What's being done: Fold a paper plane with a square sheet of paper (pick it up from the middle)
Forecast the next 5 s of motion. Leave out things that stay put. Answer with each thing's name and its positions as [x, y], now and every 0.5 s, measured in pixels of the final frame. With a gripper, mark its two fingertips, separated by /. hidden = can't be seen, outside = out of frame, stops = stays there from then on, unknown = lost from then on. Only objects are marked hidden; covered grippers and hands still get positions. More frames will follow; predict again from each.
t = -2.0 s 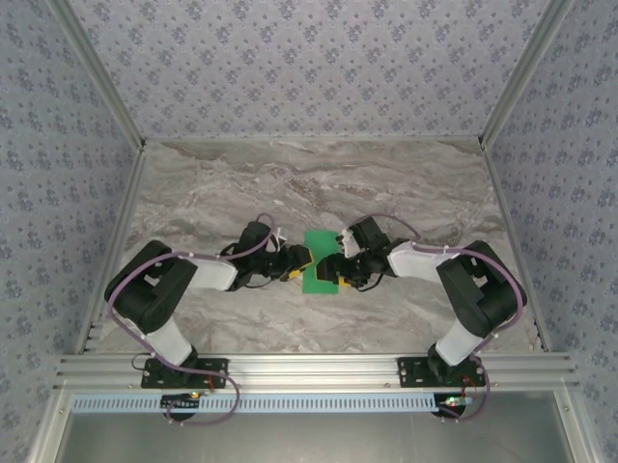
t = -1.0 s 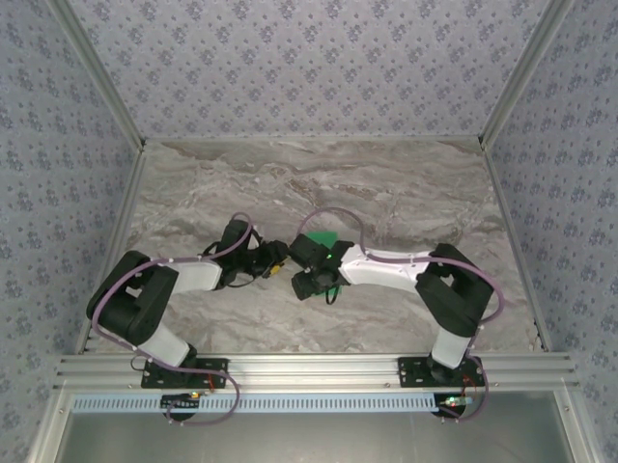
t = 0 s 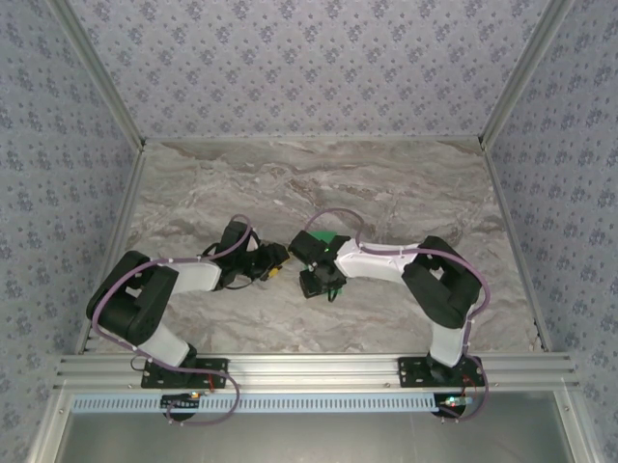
robot's left gripper: [281, 266]/[289, 257] [281, 266]/[289, 258] [282, 267]/[290, 258] [283, 269]/[291, 260] [283, 269]/[291, 260] [284, 267]/[292, 259] [291, 269]/[298, 261] [300, 274]/[304, 269] [304, 265]/[309, 260] [310, 261]/[314, 256] [311, 261]/[312, 260]

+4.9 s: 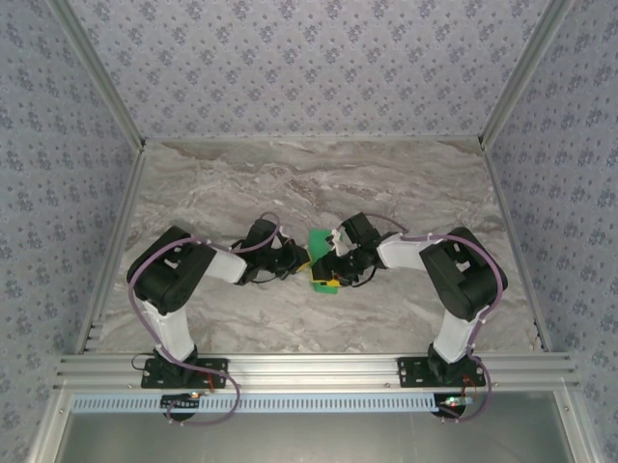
robot's right gripper: [313, 283]/[324, 286] [314, 282]/[324, 284] [330, 272]/[342, 274] [323, 268]/[341, 270] [307, 272]/[329, 264] [303, 281]/[324, 271] [303, 283]/[326, 272] [307, 280]/[327, 271] [303, 279]/[323, 270] [301, 280]/[321, 271] [309, 280]/[325, 273]

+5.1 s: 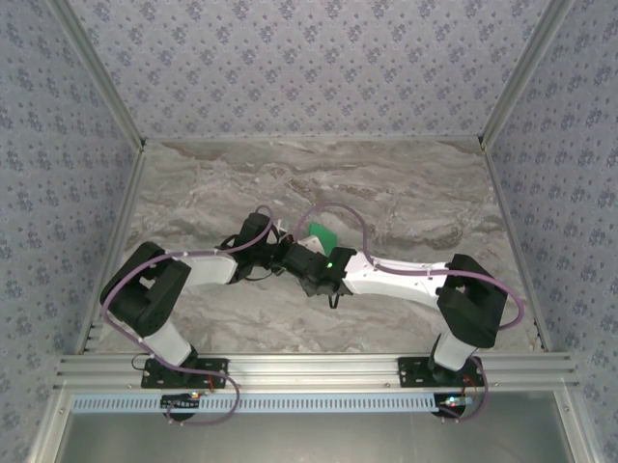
green folded paper: [314, 256] [314, 256] [317, 260] [314, 267] [312, 268] [313, 266] [318, 261] stops
robot's left gripper: [309, 257]/[309, 256] [309, 258]/[309, 258] [295, 255]/[302, 248] [270, 259]/[276, 250] [285, 271]/[287, 269] [293, 283]/[293, 282] [291, 284]/[291, 284] [292, 284]/[292, 284] [292, 284]/[292, 283] [292, 283]/[292, 283] [304, 265]/[305, 265]
robot's right gripper: [311, 280]/[327, 272] [315, 279]/[326, 274] [316, 277]/[317, 277] [304, 279]/[304, 278] [301, 280]/[301, 280] [302, 278]/[303, 278] [310, 276]/[310, 276] [320, 274]/[321, 274] stops

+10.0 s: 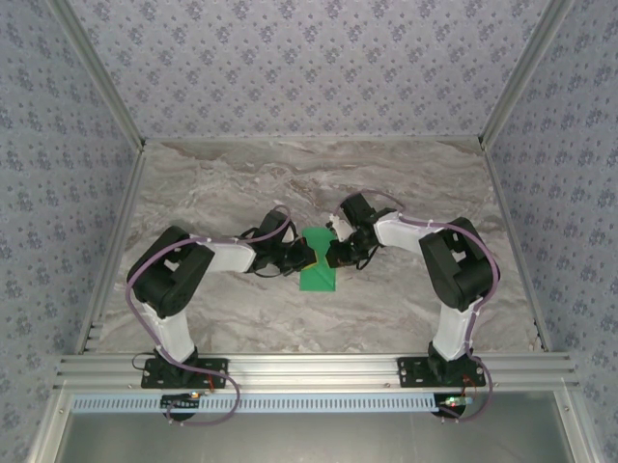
robot's right gripper: [329, 265]/[331, 265] [329, 266]/[331, 266] [329, 266]/[330, 266] [330, 265]/[330, 264] [330, 264]/[330, 264] [330, 261]/[330, 261] [331, 263]/[331, 263] [330, 262]/[331, 262] [330, 262]/[330, 262] [329, 262]/[330, 261] [327, 254]/[335, 253]

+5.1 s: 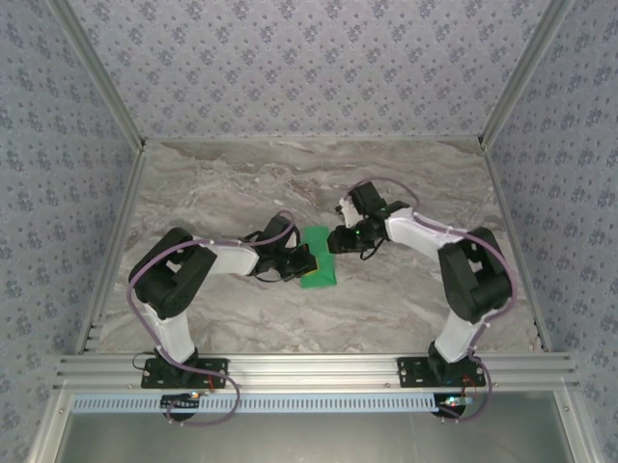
green folded paper: [318, 257] [308, 266] [303, 273] stops
robot's left gripper: [316, 269]/[316, 269] [307, 278]/[308, 277] [299, 285]/[299, 285] [299, 286]/[299, 286] [299, 285]/[299, 285] [281, 281]/[281, 281] [276, 292]/[277, 292] [285, 286]/[285, 286] [299, 273]/[299, 273] [303, 272]/[303, 272] [303, 276]/[303, 276]
robot's right gripper: [330, 249]/[340, 249] [333, 271]/[346, 273] [318, 271]/[330, 275] [315, 279]/[322, 282] [315, 281]/[317, 281] [301, 278]/[302, 278] [291, 283]/[292, 283] [307, 274]/[308, 274] stops

